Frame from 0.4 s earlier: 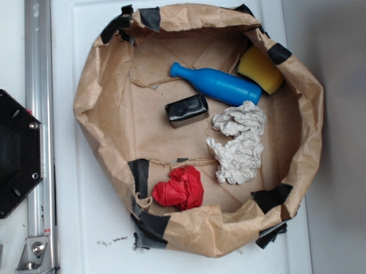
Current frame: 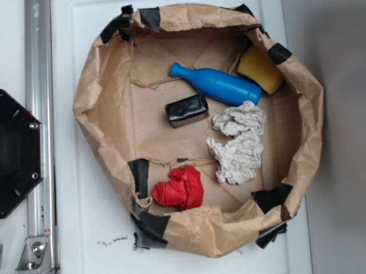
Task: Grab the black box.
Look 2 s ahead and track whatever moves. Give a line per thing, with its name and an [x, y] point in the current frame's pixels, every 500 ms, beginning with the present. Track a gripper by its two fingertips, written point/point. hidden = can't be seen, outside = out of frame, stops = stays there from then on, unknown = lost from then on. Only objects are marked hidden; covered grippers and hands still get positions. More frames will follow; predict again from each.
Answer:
black robot gripper: outside outside [193, 151]/[182, 82] [194, 148]/[184, 84] [194, 133]/[186, 89]

